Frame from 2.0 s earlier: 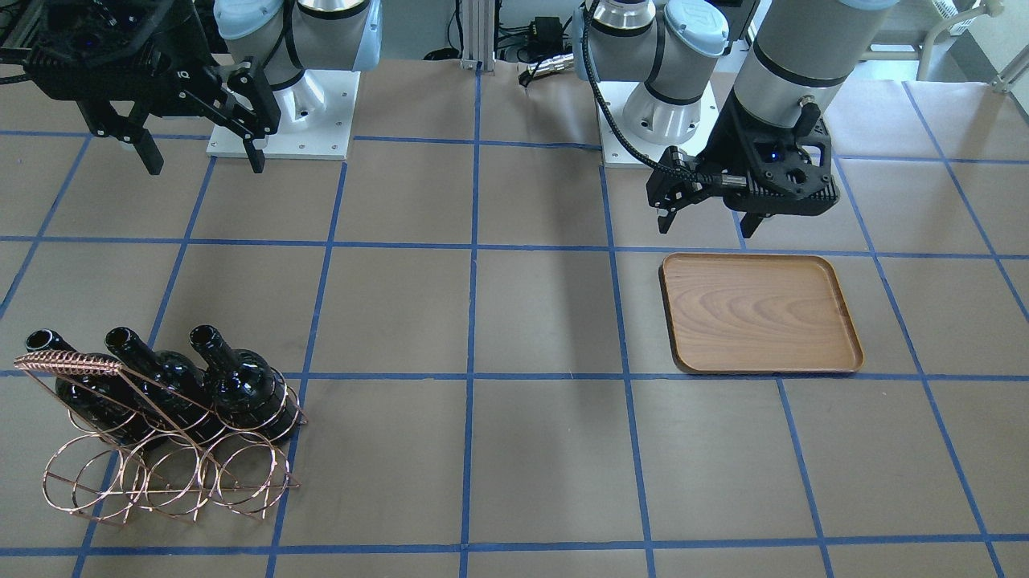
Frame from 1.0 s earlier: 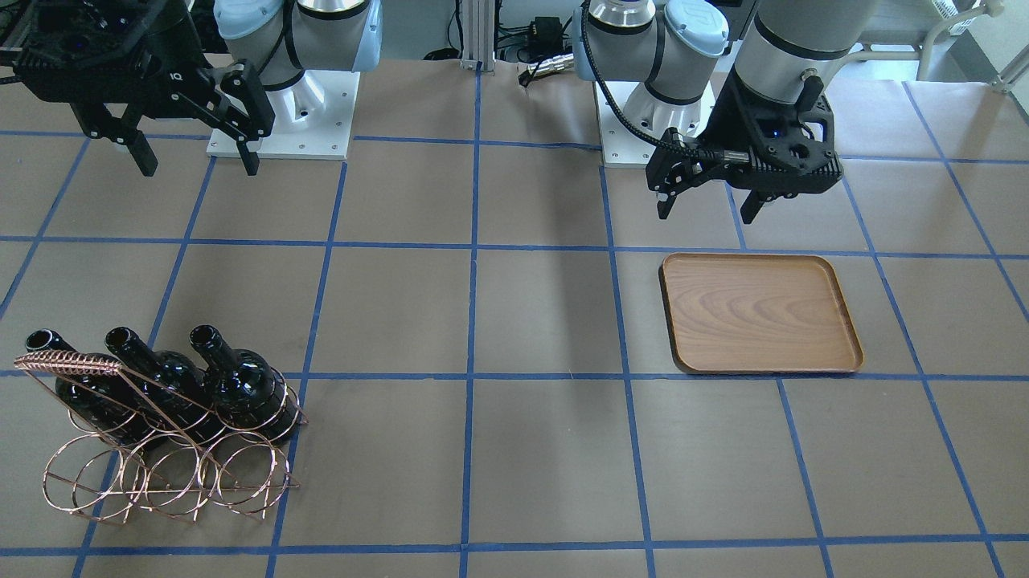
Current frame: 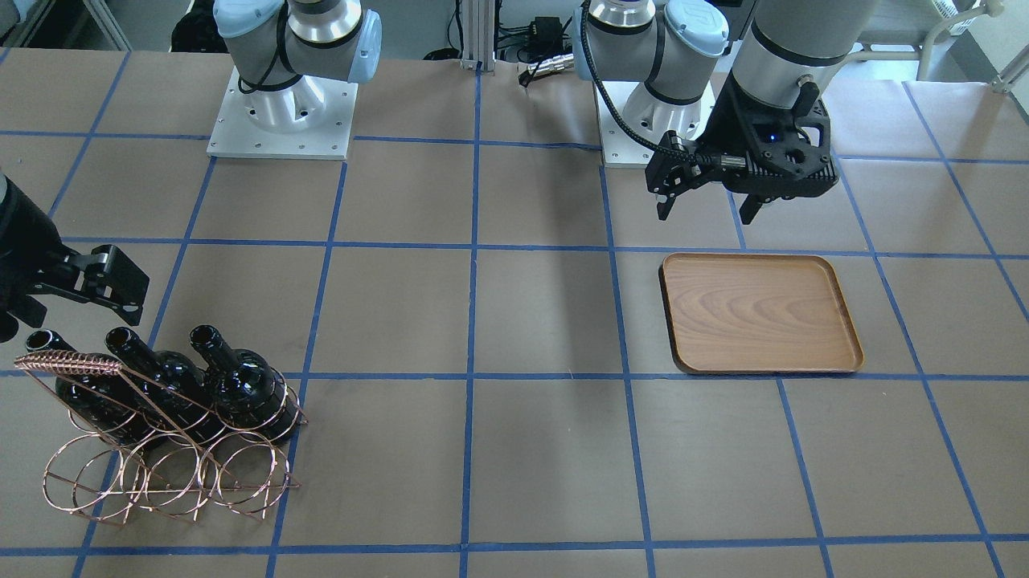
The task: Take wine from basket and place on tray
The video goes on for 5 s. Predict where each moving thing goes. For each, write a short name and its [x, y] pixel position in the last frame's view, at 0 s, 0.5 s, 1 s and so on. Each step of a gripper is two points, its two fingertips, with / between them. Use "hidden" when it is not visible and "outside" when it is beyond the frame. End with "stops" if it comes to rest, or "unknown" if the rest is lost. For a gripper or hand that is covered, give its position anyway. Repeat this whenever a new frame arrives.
dark wine bottle: [167, 387] [167, 387] [167, 387] [165, 384] [156, 372] [145, 307] [267, 299] [389, 291] [489, 283] [561, 275] [569, 276]
robot's left gripper: [740, 219]/[664, 216] [741, 218]/[666, 215] [740, 220]/[665, 217] [738, 220]/[663, 217] [738, 221]/[663, 217] [742, 220]/[667, 217] [743, 221]/[668, 219] [760, 224]/[686, 223] [778, 226]/[705, 227] [823, 224]/[752, 231] [846, 224]/[775, 232]
robot's right gripper: [135, 314]/[43, 316] [152, 325]/[78, 326] [157, 346]/[95, 349] [151, 352]/[118, 353] [124, 331]/[91, 332] [96, 219]/[59, 219] [241, 206]/[210, 205] [397, 231]/[370, 227] [508, 229]/[484, 224] [579, 224]/[555, 218] [603, 224]/[578, 217]

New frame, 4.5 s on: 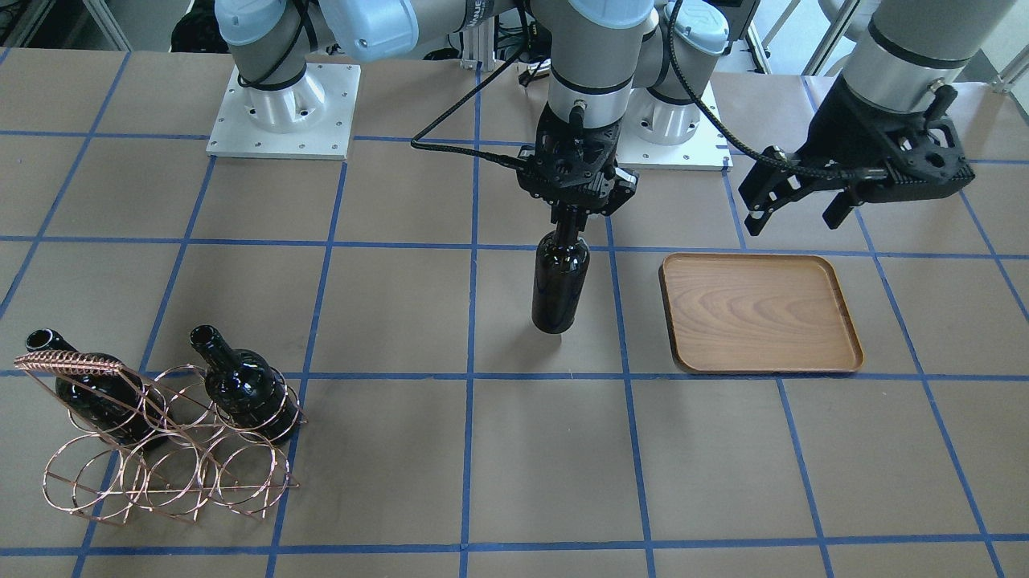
dark wine bottle: [561, 275] [569, 276] [577, 278] stops
robot's left gripper: [823, 224]/[751, 231] [846, 224]/[775, 232] [847, 223]/[776, 231] [843, 219]/[772, 227] [778, 226]/[707, 227] [670, 212]/[600, 209] [622, 227]/[555, 220] [629, 244]/[563, 237] [629, 249]/[566, 242] [622, 255]/[570, 249] [614, 257]/[574, 253]
robot's right gripper: [578, 224]/[555, 218] [603, 224]/[578, 217] [625, 221]/[568, 208] [561, 196]/[486, 184] [385, 168]/[301, 160] [309, 155]/[222, 152] [289, 167]/[199, 166] [267, 172]/[175, 171] [263, 177]/[171, 173] stops

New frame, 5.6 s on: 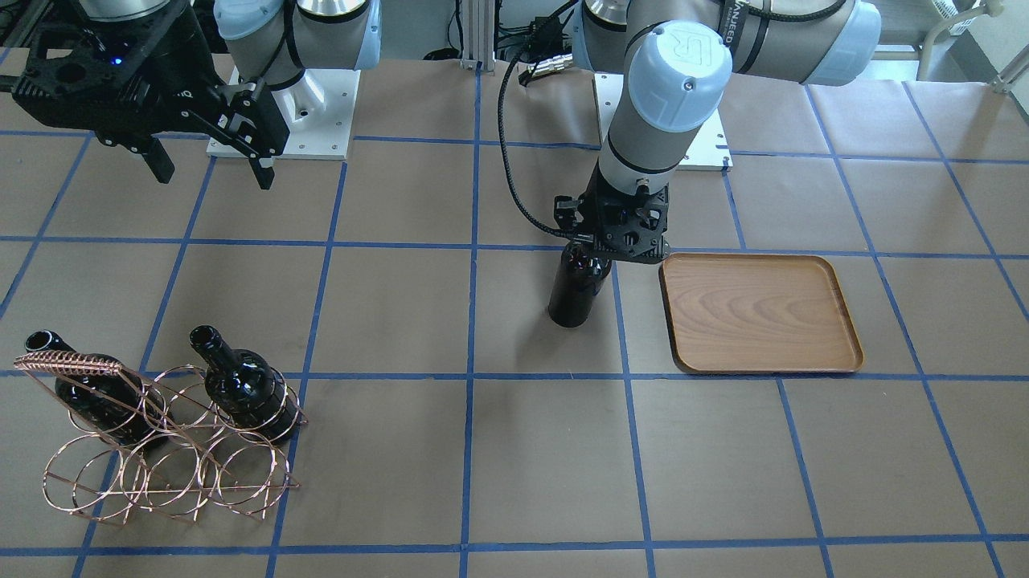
dark wine bottle: [582, 275] [613, 279] [646, 282] [733, 277] [779, 274] [797, 274] stops
robot's left gripper: [604, 251]/[583, 249] [614, 253]/[593, 251] [674, 258]/[652, 256] [768, 251]/[746, 249] [828, 248]/[806, 245] [839, 256]/[818, 252] [831, 257]/[811, 253] [839, 254]/[809, 248] [880, 239]/[812, 227] [872, 202]/[800, 204] [786, 201]/[708, 201]

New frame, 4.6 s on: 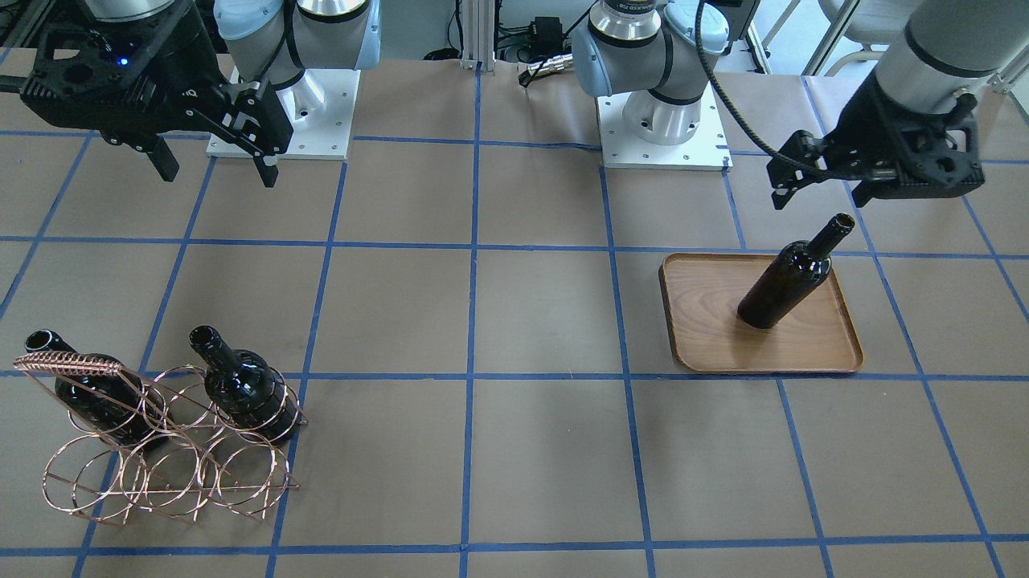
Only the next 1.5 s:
robot's left gripper: [852, 201]/[779, 204] [769, 197]/[691, 194] [740, 165]/[663, 157] [734, 150]/[658, 142]

